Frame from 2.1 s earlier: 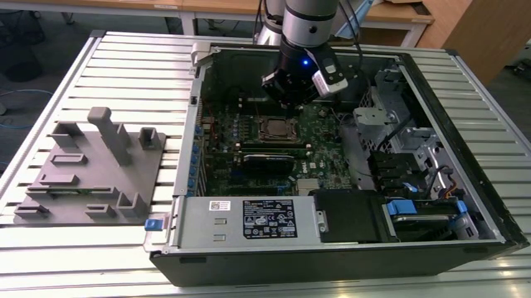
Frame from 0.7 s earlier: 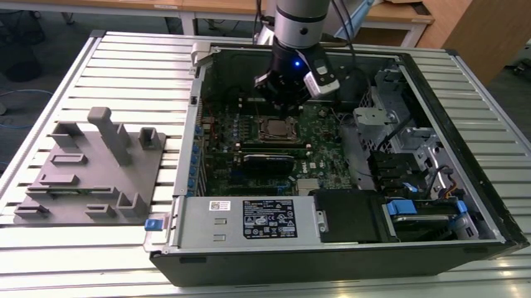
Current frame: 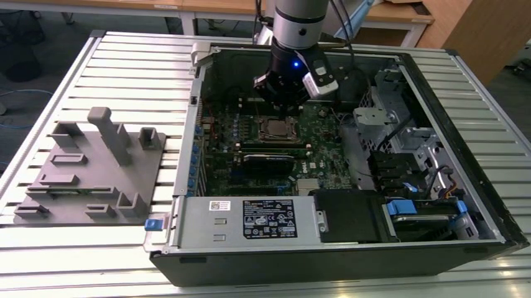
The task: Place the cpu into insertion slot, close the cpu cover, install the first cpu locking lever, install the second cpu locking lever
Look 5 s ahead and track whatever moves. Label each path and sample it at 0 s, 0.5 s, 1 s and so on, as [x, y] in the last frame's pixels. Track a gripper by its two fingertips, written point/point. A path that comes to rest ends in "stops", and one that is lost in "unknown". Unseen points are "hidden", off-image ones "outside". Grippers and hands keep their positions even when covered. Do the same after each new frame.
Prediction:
gripper: [282, 123]/[282, 123] [281, 123]/[281, 123] [281, 123]/[280, 123] [281, 123]/[280, 123] [280, 123]/[280, 123] [277, 124]/[277, 124] [276, 126]/[275, 126] [273, 127]/[273, 127] stops

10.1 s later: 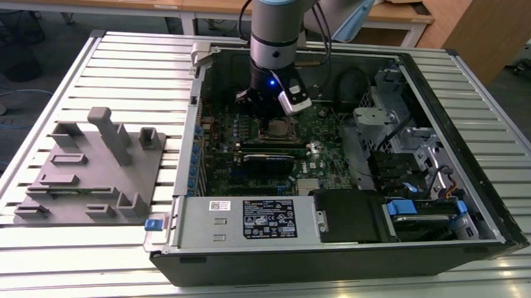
gripper: [265, 134]/[265, 134] [266, 132]/[265, 132] [266, 131]/[265, 131] [266, 131]/[265, 131] [266, 129]/[266, 129] [266, 129]/[266, 129] [266, 129]/[266, 129] [269, 129]/[269, 129] [273, 129]/[273, 129] [277, 129]/[277, 129] [280, 129]/[280, 129]

